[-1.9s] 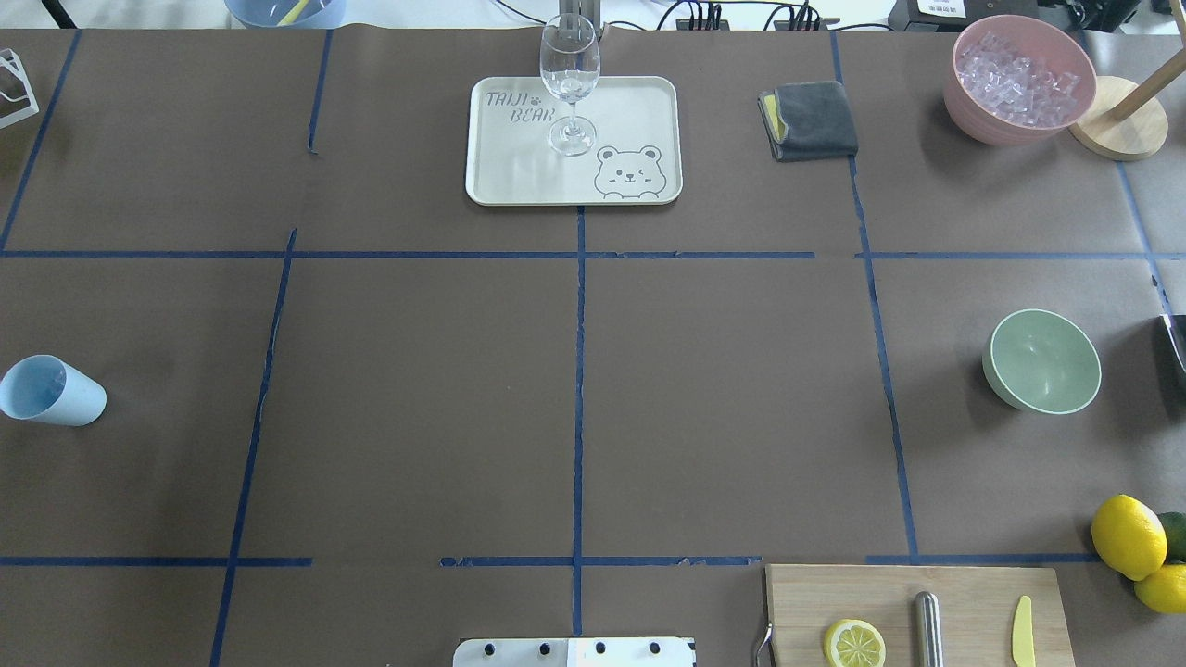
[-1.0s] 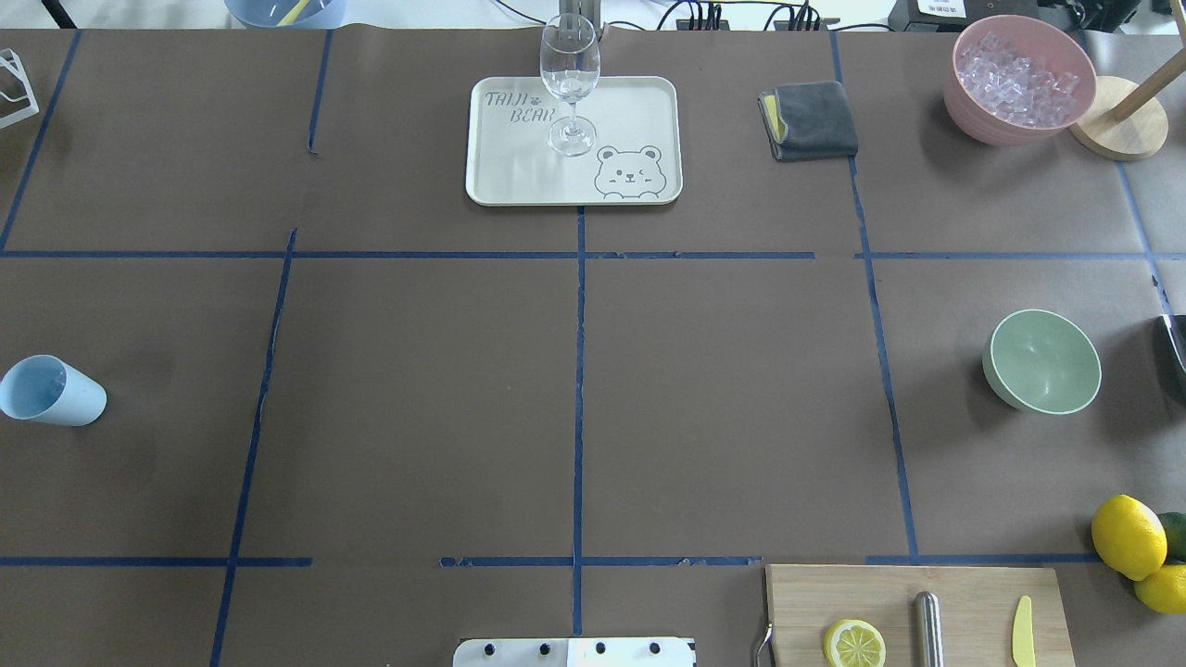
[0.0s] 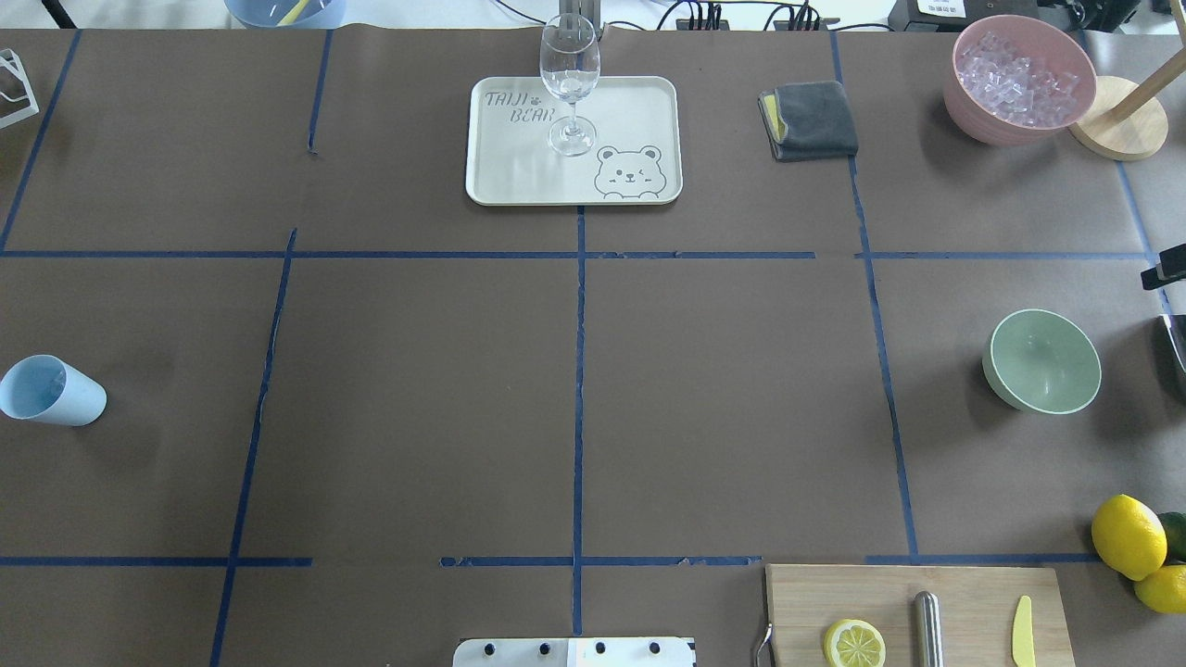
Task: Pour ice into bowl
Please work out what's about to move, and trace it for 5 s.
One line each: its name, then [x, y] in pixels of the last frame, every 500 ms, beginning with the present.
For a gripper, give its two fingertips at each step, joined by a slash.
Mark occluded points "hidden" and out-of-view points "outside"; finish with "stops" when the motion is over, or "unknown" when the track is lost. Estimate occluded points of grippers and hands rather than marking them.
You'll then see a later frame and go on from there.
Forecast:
green bowl: [1041, 361] [1041, 361] [1041, 361] [1038, 361] [1019, 354] [976, 336] [838, 304] [667, 307] [561, 338] [467, 335] [431, 345]
robot's left gripper: outside outside outside outside outside outside outside outside outside/[26, 437] outside/[45, 446] outside/[48, 439]
robot's right gripper: [1144, 285]/outside [1084, 345]/[1147, 351] [1047, 373]/[1111, 377] [1052, 381]/[1091, 383] [1062, 387]/[1065, 387] [1011, 351]/[1014, 352] [873, 325]/[876, 327] [708, 336]/[712, 338] [594, 375]/[598, 377] [510, 363]/[514, 364] [483, 372]/[487, 373]

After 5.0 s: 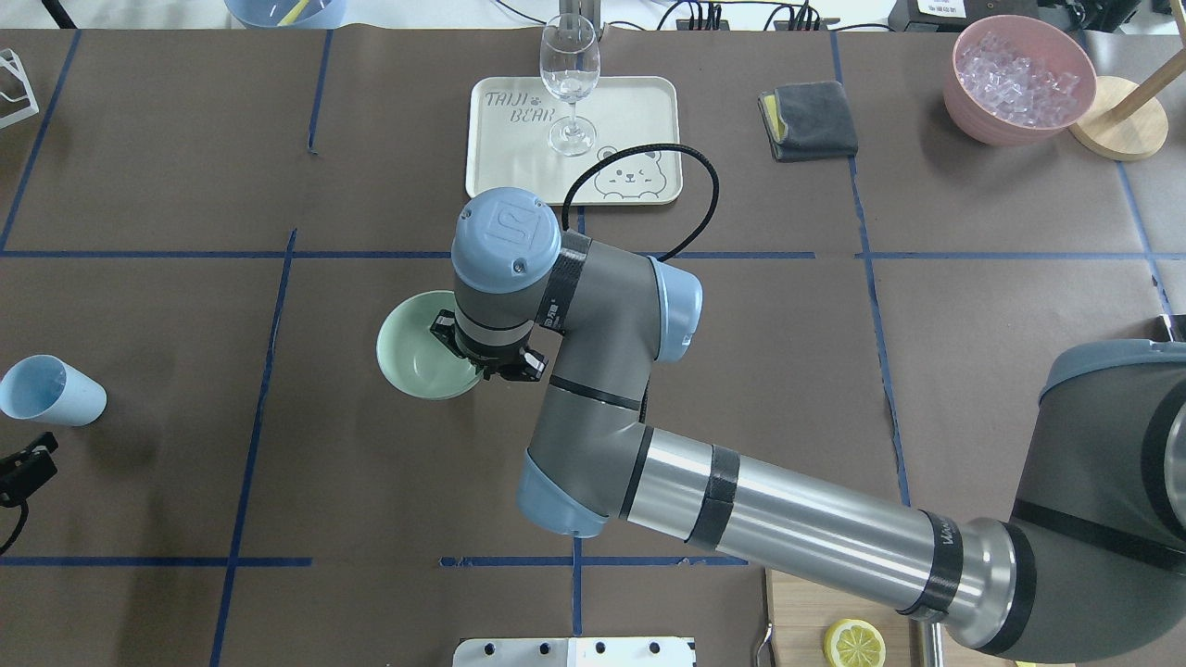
robot's left gripper: outside/[48, 439] outside/[50, 438] outside/[62, 441] [9, 442]/[84, 434] [3, 415]/[79, 410] [25, 417]/[99, 412] [20, 412]/[94, 406] [6, 401]/[81, 393] [9, 401]/[84, 393] [13, 396]/[87, 388] [16, 392]/[89, 383]
robot's right gripper: [484, 370]/[488, 371] [470, 372]/[473, 374] [451, 350]/[486, 366] [432, 312]/[500, 343] [445, 311]/[516, 338] [459, 315]/[532, 339] [492, 313]/[569, 333] [570, 321]/[647, 334] [603, 317]/[680, 328] stops

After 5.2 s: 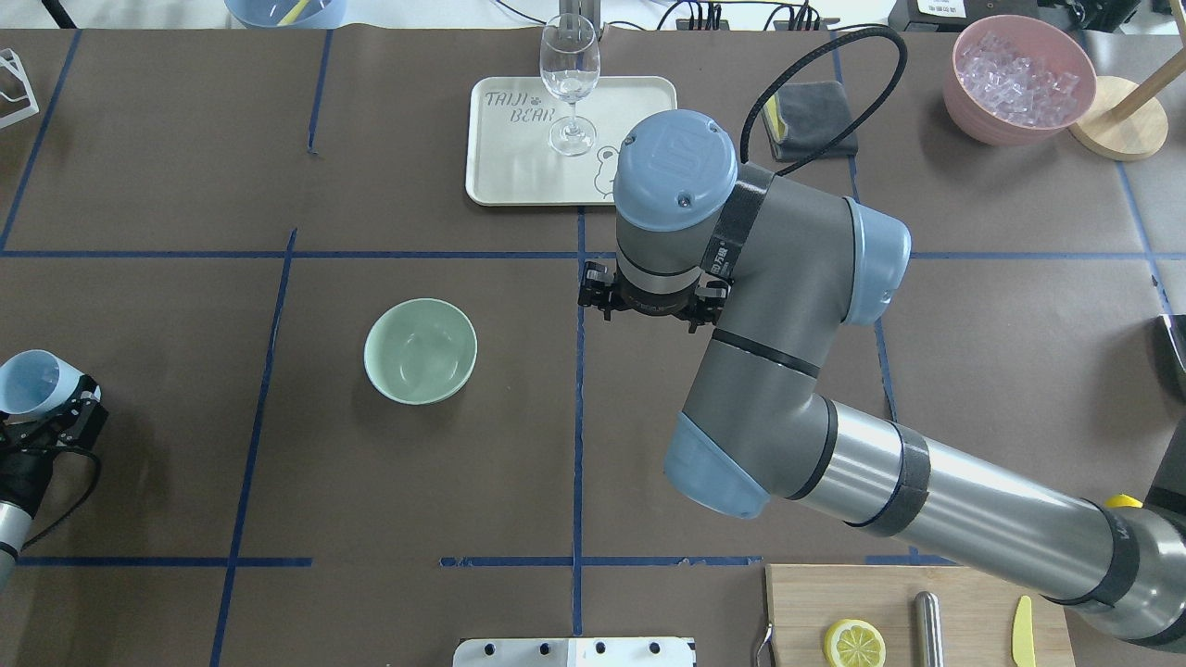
light blue cup: [46, 387] [45, 379] [36, 343] [107, 322] [180, 311] [244, 302] [308, 294] [332, 292] stops
robot's left gripper: [14, 390]/[88, 380] [33, 377]/[88, 370] [20, 337]/[78, 335] [90, 314]/[148, 319] [201, 296]/[256, 303] [278, 287]/[334, 296] [310, 278]/[366, 290] [309, 278]/[363, 299] [301, 272]/[349, 299] [301, 264]/[340, 295] [317, 262]/[341, 294]
robot's right gripper: [612, 314]/[688, 325] [613, 315]/[689, 326] [615, 317]/[691, 328] [630, 324]/[707, 335] [636, 322]/[713, 332] [640, 316]/[717, 326] [645, 313]/[722, 323] [663, 318]/[740, 324] [691, 319]/[766, 323] [699, 317]/[773, 322] [701, 316]/[775, 320]

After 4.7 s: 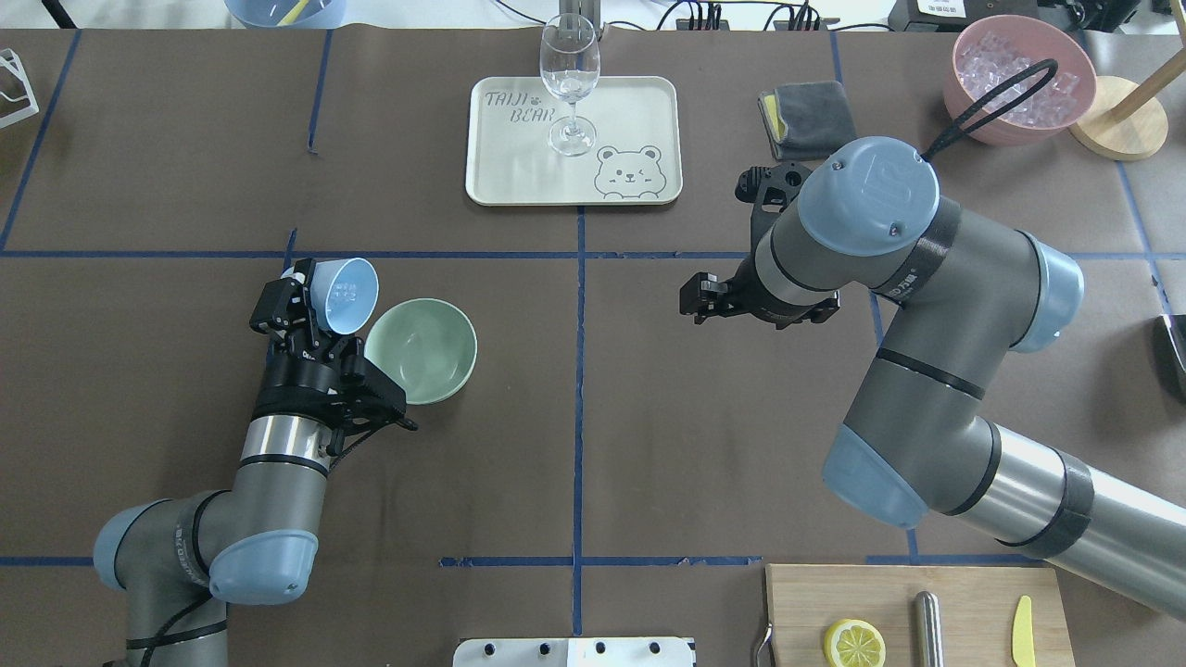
light blue cup: [335, 296] [332, 296] [327, 293] [320, 287] [312, 283] [304, 281] [297, 280] [196, 295] [89, 312] [0, 326] [0, 326]
ice cubes: [328, 296] hidden hidden hidden [425, 355] stops
robot's left gripper: [308, 262]/[341, 295] [320, 260]/[338, 293] [321, 256]/[326, 287] [316, 252]/[314, 281] [313, 249]/[307, 276] [312, 246]/[307, 274] [291, 246]/[295, 274] [173, 261]/[189, 287] [34, 278]/[64, 303] outside outside

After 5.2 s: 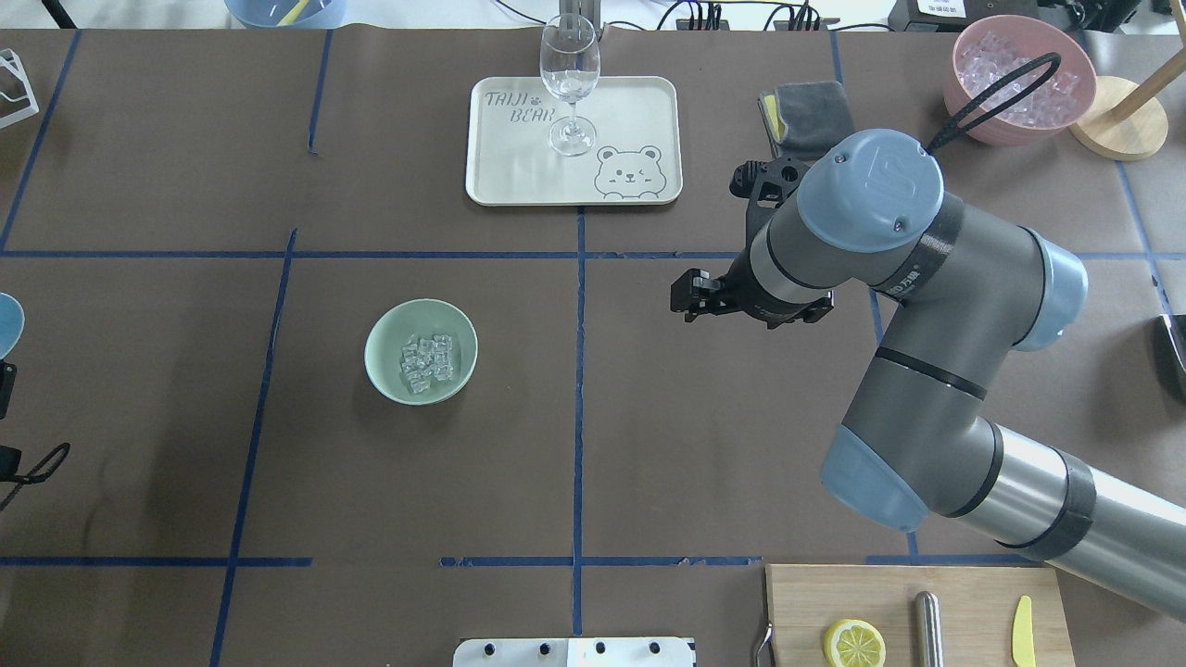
light blue cup: [0, 326] [0, 331] [8, 335] [22, 337] [31, 340] [33, 346] [35, 353] [44, 357] [56, 361] [66, 365] [76, 370]
robot's left gripper: outside outside/[26, 324] outside/[50, 331] [5, 318]/[64, 334] [19, 326]/[65, 334] [25, 333]/[67, 338] [26, 344]/[79, 352] [41, 348]/[90, 353] [53, 354]/[102, 359] [71, 361]/[118, 364] [72, 363]/[120, 367]

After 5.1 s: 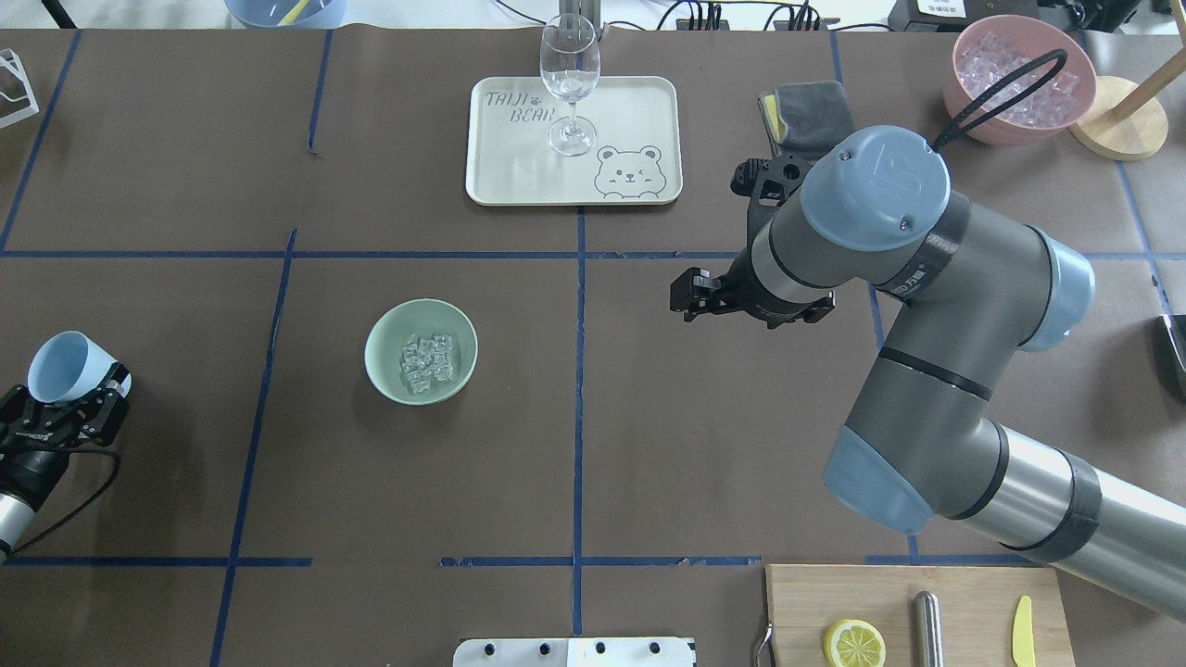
robot's left gripper: [73, 364]/[121, 367] [68, 368]/[128, 373] [71, 374]/[136, 380] [72, 373]/[137, 380] [62, 367]/[129, 375] [38, 353]/[108, 362] [19, 335]/[92, 345] [16, 303]/[93, 316] [6, 259]/[94, 274] outside/[50, 223] outside/[11, 194]
robot's right gripper: [689, 314]/[765, 320] [690, 315]/[766, 321] [690, 315]/[766, 322] [690, 315]/[765, 322] [691, 316]/[766, 322] [688, 315]/[764, 321] [688, 316]/[763, 322] [675, 319]/[751, 326] [601, 310]/[676, 320] [520, 302]/[593, 311] [454, 325]/[525, 331]

